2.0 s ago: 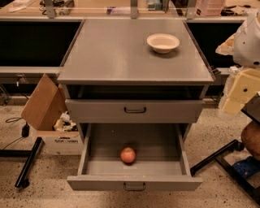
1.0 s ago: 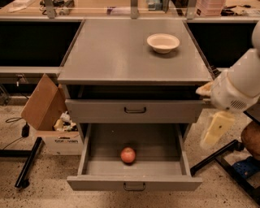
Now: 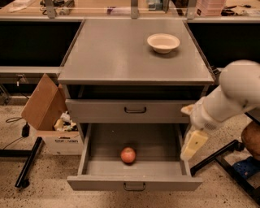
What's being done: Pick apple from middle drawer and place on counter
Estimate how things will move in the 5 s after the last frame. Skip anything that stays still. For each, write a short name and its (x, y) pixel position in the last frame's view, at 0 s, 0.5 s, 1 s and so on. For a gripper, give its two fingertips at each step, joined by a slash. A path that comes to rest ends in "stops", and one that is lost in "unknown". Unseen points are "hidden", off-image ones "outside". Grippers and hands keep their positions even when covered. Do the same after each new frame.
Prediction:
robot gripper with yellow fingers: (184, 158)/(181, 110) (171, 161)/(170, 117) (158, 165)/(160, 124) (147, 167)/(150, 130) (139, 169)/(141, 135) (134, 169)/(138, 138) (130, 168)/(135, 138) (129, 172)/(135, 141) (127, 169)/(132, 146) (126, 164)/(131, 148) (129, 162)/(134, 145)

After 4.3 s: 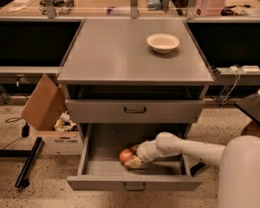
red apple: (127, 156) (129, 154) (132, 152) (132, 148) (127, 143) (121, 138) (117, 134) (115, 128) (113, 110) (114, 104) (116, 85)
robot gripper with yellow fingers: (125, 165)/(130, 149) (128, 163)/(133, 146) (131, 161)/(135, 144) (131, 159)/(135, 140) (126, 154)/(129, 133) (120, 150)/(123, 127) (117, 147)/(119, 122) (115, 141)/(116, 115) (113, 125)/(116, 97) (113, 119)/(117, 92) (114, 99)/(120, 73)

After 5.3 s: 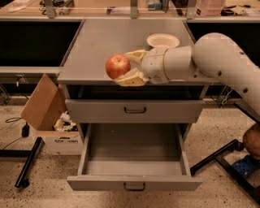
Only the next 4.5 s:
red apple: (118, 67) (118, 66) (122, 61) (124, 54) (125, 52) (124, 53) (123, 54) stops
robot gripper with yellow fingers: (115, 80)/(122, 56) (115, 80)/(123, 55) (118, 74)/(126, 52) (120, 65)/(129, 47) (120, 62)/(129, 46) (119, 63)/(128, 48) (119, 63)/(128, 50) (118, 63)/(127, 50) (119, 65)/(133, 46) (120, 67)/(138, 42)

